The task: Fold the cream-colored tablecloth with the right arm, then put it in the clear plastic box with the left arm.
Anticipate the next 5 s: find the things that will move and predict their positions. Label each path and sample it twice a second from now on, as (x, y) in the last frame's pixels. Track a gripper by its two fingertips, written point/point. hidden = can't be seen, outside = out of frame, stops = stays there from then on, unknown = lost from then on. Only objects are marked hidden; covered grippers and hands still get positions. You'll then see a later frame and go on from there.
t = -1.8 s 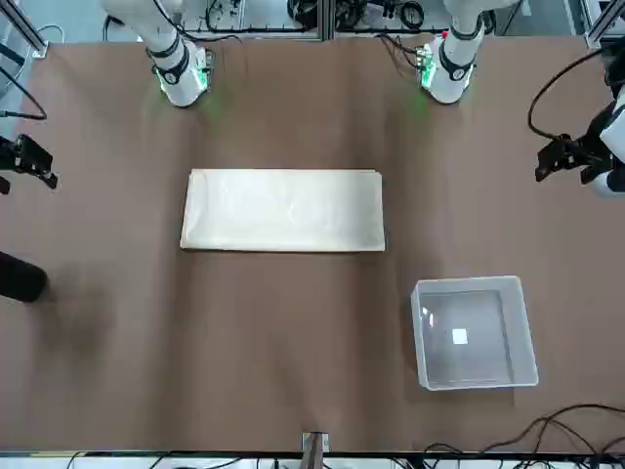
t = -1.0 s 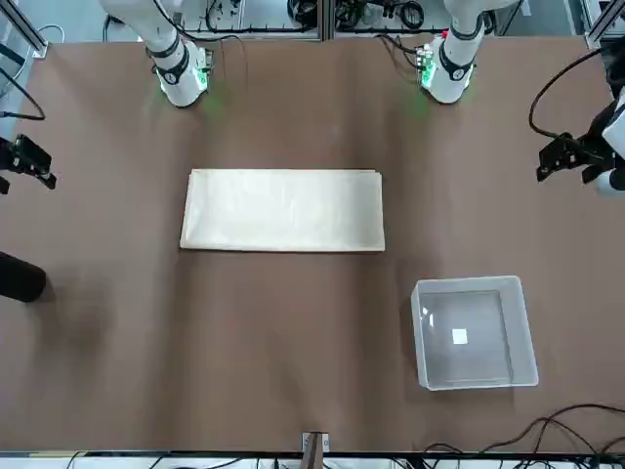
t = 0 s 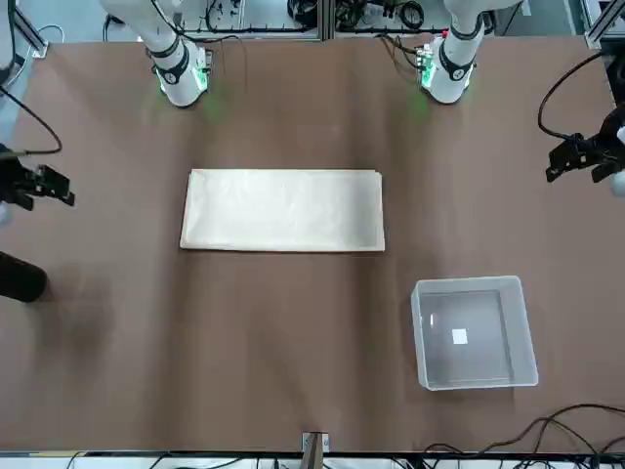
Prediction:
left gripper: (74, 198)/(71, 205) (107, 214)/(106, 220) (134, 216)/(132, 221) (160, 218)/(159, 223) (178, 216)/(177, 221) (189, 213)/(188, 217) (195, 211)/(194, 216) (198, 210)/(197, 215) stops

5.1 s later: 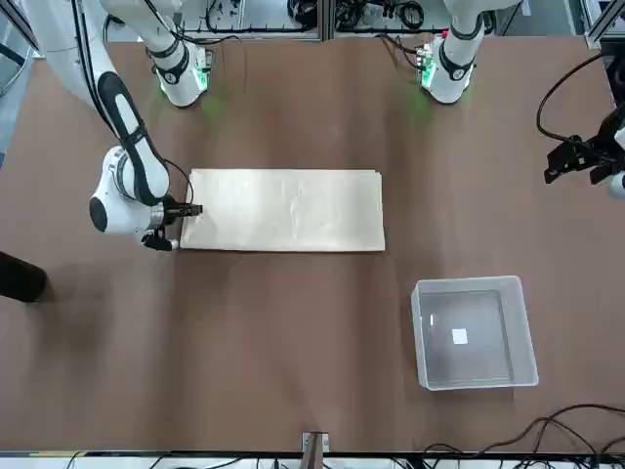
cream-colored tablecloth: (283, 210) (283, 210) (283, 210) (285, 211) (284, 212) (270, 214) (260, 215) (260, 212) (261, 209) (265, 208) (270, 208)
left gripper: (202, 209)/(201, 213) (201, 208)/(200, 211) (199, 208)/(199, 211) (200, 209)/(200, 212) (196, 206)/(196, 209) (185, 200)/(185, 203) (178, 192)/(178, 195) (182, 181)/(182, 184) (189, 170)/(188, 173) (202, 162)/(200, 166) (215, 156)/(213, 159)

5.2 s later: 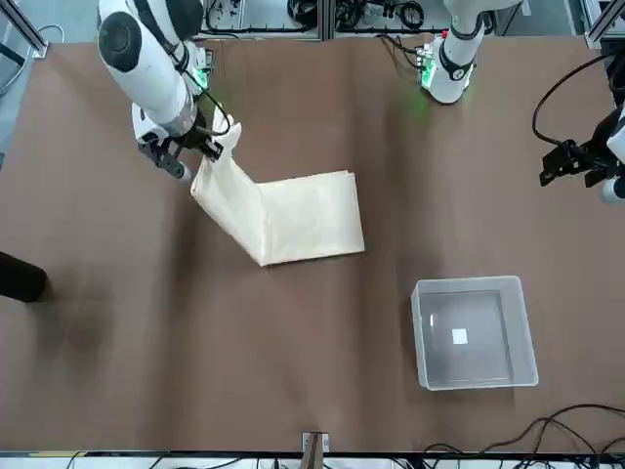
cream-colored tablecloth: (272, 207) (278, 207) (283, 209) (288, 210) (292, 212) (296, 213) (299, 214) (302, 216) (305, 218) (308, 219) (310, 220)
left gripper: (221, 153)/(219, 156) (232, 146)/(229, 149) (245, 151)/(242, 154) (257, 156)/(254, 159) (268, 158)/(265, 161) (278, 157)/(275, 160) (287, 159)/(284, 162) (295, 164)/(292, 166) (303, 169)/(300, 172) (310, 175)/(307, 178) (316, 175)/(313, 178)

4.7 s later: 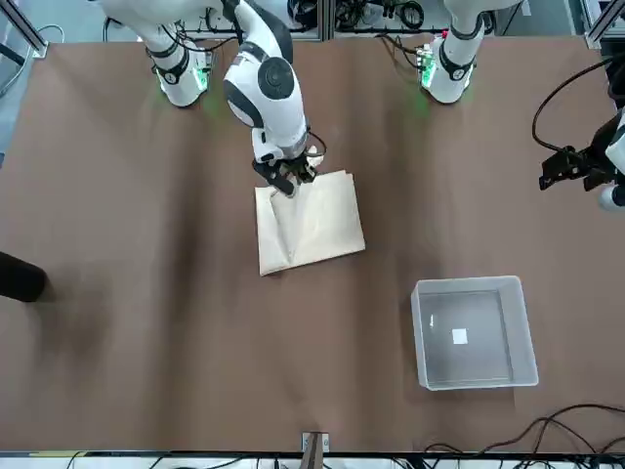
left gripper: (313, 177)/(311, 180) (318, 174)/(315, 177) (321, 177)/(318, 180) (323, 178)/(318, 182) (327, 179)/(318, 191) (324, 185)/(314, 199) (314, 190)/(306, 204) (270, 194)/(264, 208) (237, 211)/(231, 225) (187, 218)/(183, 234) (142, 220)/(138, 236)
right gripper: (540, 181)/(542, 190) (540, 181)/(542, 190) (540, 181)/(542, 190) (540, 181)/(542, 190) (542, 181)/(544, 190) (537, 181)/(539, 190) (524, 181)/(525, 190) (478, 173)/(479, 181) (422, 171)/(423, 179) (384, 202)/(385, 211) (362, 226)/(362, 233)

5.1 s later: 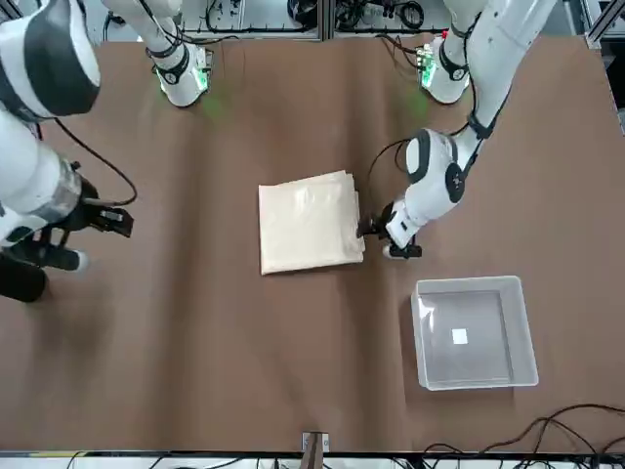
cream-colored tablecloth: (311, 224) (311, 224) (311, 224) (310, 224) (312, 222) (330, 214) (343, 210) stops
left gripper: (133, 220)/(130, 236) (91, 218)/(89, 232) (65, 218)/(62, 230) (52, 219)/(48, 231) (46, 222)/(42, 233) (46, 213)/(42, 223) (49, 201)/(45, 212) (54, 195)/(49, 205) (58, 189)/(53, 198) stops
right gripper: (357, 230)/(358, 236) (349, 228)/(349, 236) (341, 229)/(341, 237) (340, 234)/(340, 239) (347, 232)/(347, 236) (365, 220)/(365, 224) (368, 209)/(368, 213) (356, 200)/(356, 204) (344, 191)/(344, 195) (335, 188)/(335, 192) (329, 188)/(329, 192)

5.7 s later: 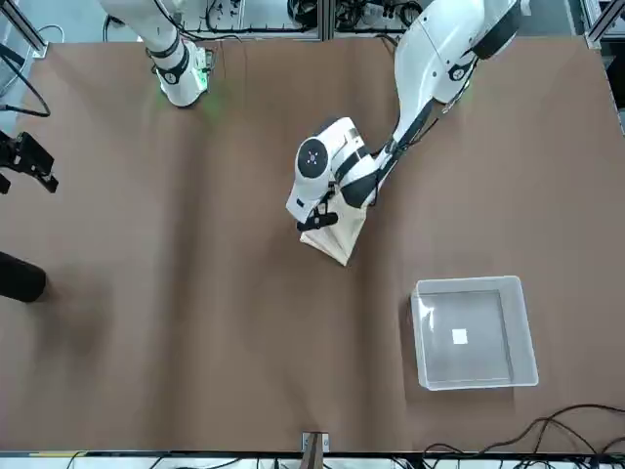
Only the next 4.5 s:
right gripper: (320, 189)/(320, 192) (322, 186)/(325, 190) (324, 183)/(329, 188) (330, 183)/(334, 190) (339, 186)/(340, 194) (348, 190)/(345, 200) (352, 201)/(348, 211) (354, 211)/(350, 220) (349, 213)/(345, 222) (345, 210)/(340, 218)

